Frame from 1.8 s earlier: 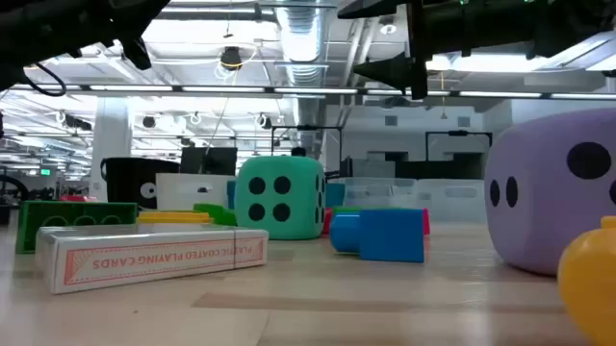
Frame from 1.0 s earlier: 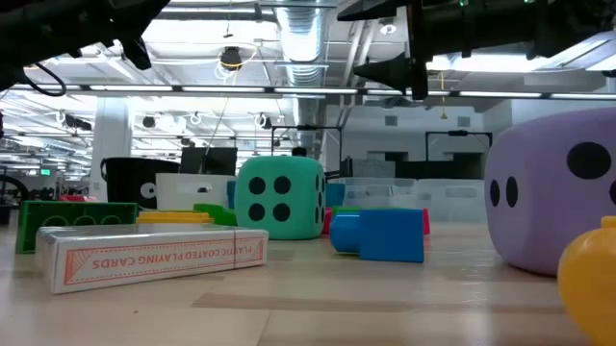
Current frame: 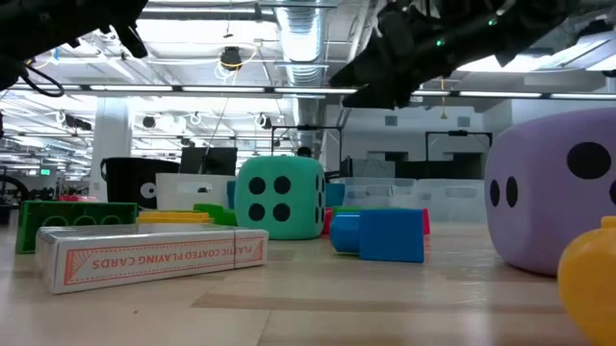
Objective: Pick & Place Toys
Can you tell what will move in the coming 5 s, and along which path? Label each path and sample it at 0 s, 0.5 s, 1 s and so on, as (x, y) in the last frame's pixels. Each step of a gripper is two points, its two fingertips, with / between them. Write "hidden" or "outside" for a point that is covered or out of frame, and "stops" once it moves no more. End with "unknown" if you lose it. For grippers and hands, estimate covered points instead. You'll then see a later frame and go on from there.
robot's left gripper: outside outside (183, 31)/(183, 31) stops
robot's right gripper: (330, 86)/(342, 105) (322, 59)/(332, 90) (324, 34)/(331, 77) (329, 17)/(327, 71) (326, 14)/(325, 71) (333, 17)/(326, 71) (330, 27)/(327, 76) (282, 99)/(296, 146) (286, 152)/(309, 162) (287, 153)/(313, 166) (295, 165)/(320, 177)

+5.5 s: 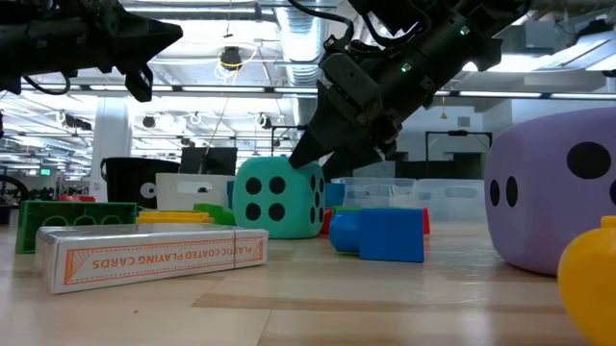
teal foam die: (279, 197) (279, 197) (271, 187) (265, 182) (254, 166) (275, 153) (298, 146) (295, 154) (297, 171) (298, 188) (298, 198)
robot's left gripper: (182, 32)/(182, 31) (182, 32)/(182, 31) (182, 32)/(182, 32) (182, 32)/(182, 32) (182, 33)/(182, 32) (183, 37)/(182, 37) (182, 37)/(182, 37) (182, 37)/(182, 37) (182, 37)/(182, 36) (183, 44)/(183, 44) (183, 47)/(183, 46)
robot's right gripper: (293, 163)/(320, 177) (292, 168)/(319, 181) (274, 156)/(305, 171) (273, 153)/(302, 168) (264, 138)/(292, 154) (274, 126)/(307, 130) (297, 137)/(326, 144) (290, 139)/(319, 148) (286, 139)/(317, 150) (278, 88)/(303, 106) (357, 14)/(356, 62)

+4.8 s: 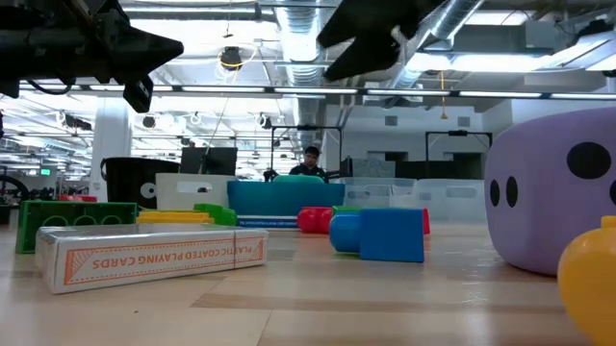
purple foam die: (568, 192) (568, 192) (568, 192) (568, 192) (568, 192) (568, 192) (568, 192) (573, 192) (576, 192) (576, 192) (547, 193)
robot's left gripper: (183, 48)/(183, 47) (181, 28)/(181, 27) outside outside outside outside outside outside outside outside outside
robot's right gripper: (321, 45)/(327, 79) outside/(406, 37) (535, 29)/(533, 34) (605, 53)/(604, 54) (611, 19)/(588, 62) outside outside (600, 127)/(584, 167) outside outside outside

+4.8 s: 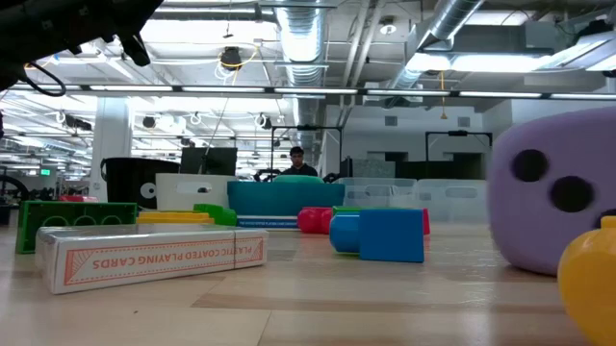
purple foam die: (571, 192) (510, 195) (491, 195) (472, 196) (453, 196) (435, 197) (418, 197) (418, 197) (418, 197) (412, 197) (409, 198)
blue toy block: (377, 235) (377, 235) (364, 234) (351, 233) (339, 232) (330, 232) (321, 231) stops
green toy block: (364, 230) (364, 230) (358, 229) (351, 229) (344, 229) (333, 228) (321, 228) stops
robot's right gripper: outside (590, 140)/(572, 182) (542, 154)/(533, 188) (568, 146)/(540, 197) (494, 144)/(493, 191) (526, 148)/(507, 204) (526, 92)/(481, 162) (523, 123)/(483, 174) (484, 136)/(467, 169) (453, 141)/(453, 173) (458, 147)/(455, 182)

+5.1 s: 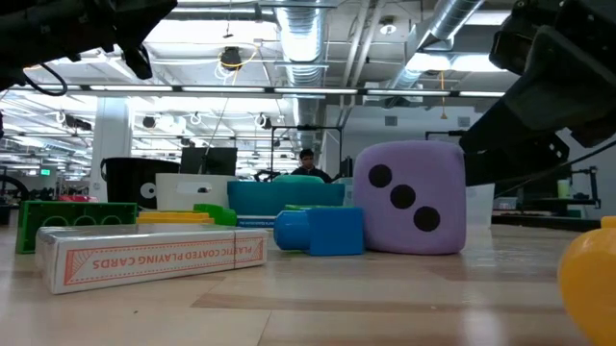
purple foam die: (409, 198) (406, 198) (403, 198) (394, 198) (361, 196) (347, 198) (344, 184) (326, 115) (312, 82) (304, 101) (296, 126)
blue toy block: (319, 231) (318, 231) (318, 231) (312, 231) (292, 232) stops
green toy block: (318, 228) (317, 228) (316, 228) (312, 228) (293, 228) (279, 228) stops
robot's left gripper: outside outside outside outside (177, 3)/(177, 2) (178, 8)/(178, 8) (178, 8)/(178, 8) (179, 10)/(179, 10) (176, 5)/(176, 4) (178, 18)/(178, 17) (177, 11)/(177, 11)
robot's right gripper: (459, 148)/(455, 183) (440, 147)/(440, 180) (449, 119)/(447, 150) (428, 184)/(440, 195) (379, 185)/(406, 189) (360, 200)/(388, 202) (363, 197)/(388, 197) (338, 137)/(371, 136) (300, 75)/(333, 86) (303, 106)/(327, 116) (298, 115)/(320, 125)

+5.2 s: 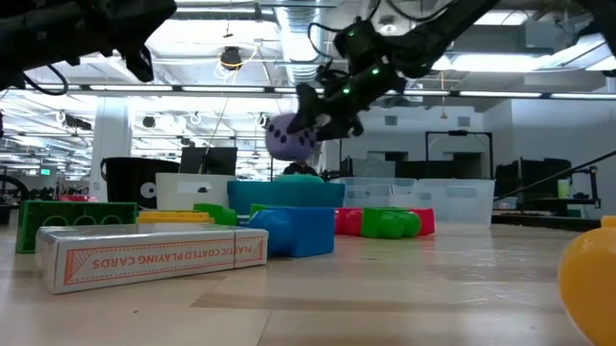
purple foam die: (293, 137) (266, 176) hidden hidden hidden hidden hidden hidden hidden hidden hidden
green toy block: (391, 223) (391, 223) (391, 223) (391, 223) (391, 223) (391, 223) (391, 223) (391, 223) (392, 222) (397, 219) (420, 222)
light green toy block: (215, 216) (215, 216) (215, 216) (215, 216) (215, 216) (215, 216) (215, 216) (215, 216) (215, 216) (215, 216) (201, 216)
robot's left gripper: (176, 5)/(175, 5) (177, 8)/(176, 8) (177, 11)/(177, 11) (178, 12)/(178, 12) (181, 16)/(181, 16) (182, 19)/(182, 19) stops
robot's right gripper: (287, 130)/(309, 139) (270, 149)/(294, 155) (280, 135)/(303, 142) (326, 70)/(354, 75) (388, 146)/(408, 135) (391, 158)/(380, 152) (416, 192)/(399, 182) (410, 187)/(390, 181) (403, 188)/(388, 178) (399, 222)/(380, 212) (381, 230)/(367, 217)

